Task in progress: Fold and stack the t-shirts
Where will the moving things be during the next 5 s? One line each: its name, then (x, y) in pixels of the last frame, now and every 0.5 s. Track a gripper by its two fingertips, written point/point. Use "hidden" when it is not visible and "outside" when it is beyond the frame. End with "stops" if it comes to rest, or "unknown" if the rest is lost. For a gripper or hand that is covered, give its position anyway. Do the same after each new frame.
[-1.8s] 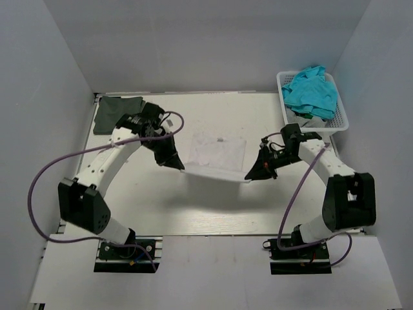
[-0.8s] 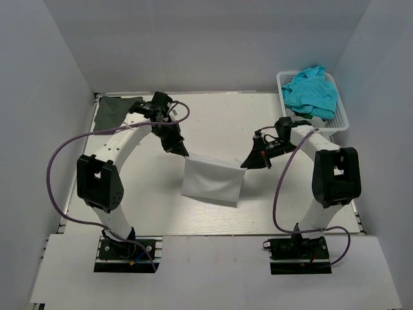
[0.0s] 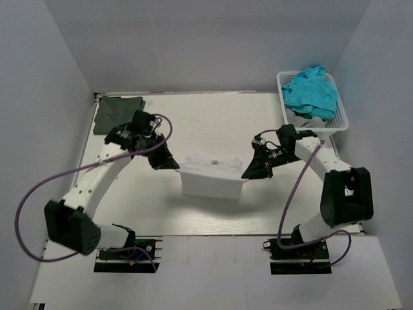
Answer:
white t-shirt: (212, 177) (212, 180) (212, 179) (211, 172) (210, 170) stops
robot's left gripper: (178, 167)/(178, 167) (177, 179)/(177, 179) (184, 156)/(184, 156) (187, 146)/(187, 146) (178, 139)/(194, 129) (173, 147)/(191, 142) (178, 148)/(191, 146) (188, 148)/(188, 148) (191, 140)/(191, 140) (195, 145)/(195, 145) (184, 142)/(200, 138)
robot's right gripper: (241, 178)/(241, 178) (240, 191)/(240, 191) (236, 169)/(236, 169) (235, 160)/(235, 160) (243, 137)/(255, 146) (230, 149)/(247, 147) (226, 144)/(240, 144) (229, 145)/(229, 145) (235, 144)/(235, 144) (244, 150)/(244, 150) (233, 142)/(250, 146)

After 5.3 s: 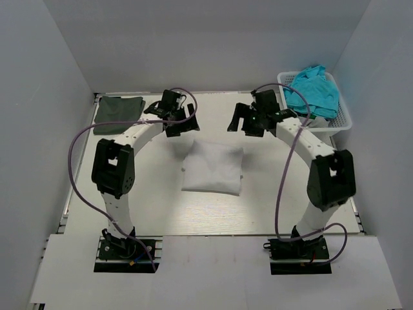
white t-shirt: (212, 168) (213, 167) (214, 167) (214, 167) (216, 166) (218, 165) (197, 148) (165, 124) (139, 110) (131, 106) (127, 107)
robot's left gripper: (182, 134)/(199, 129) (193, 163)/(208, 156) (190, 159)/(206, 154) (183, 164)/(202, 160) (184, 169)/(202, 167) (202, 163)/(202, 163) (186, 137)/(186, 137) (153, 108)/(153, 108) (131, 95)/(131, 95) (124, 92)/(124, 92) (110, 91)/(110, 91)
robot's right gripper: (228, 130)/(245, 134) (219, 158)/(232, 166) (221, 147)/(234, 152) (232, 145)/(247, 148) (239, 152)/(255, 155) (242, 154)/(259, 157) (250, 160)/(269, 163) (248, 154)/(267, 157) (247, 141)/(266, 143) stops

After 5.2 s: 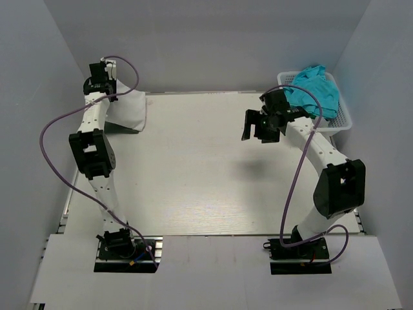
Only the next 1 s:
robot's left gripper: (109, 97)/(109, 97) (89, 105)/(109, 104) (109, 102)/(130, 97)

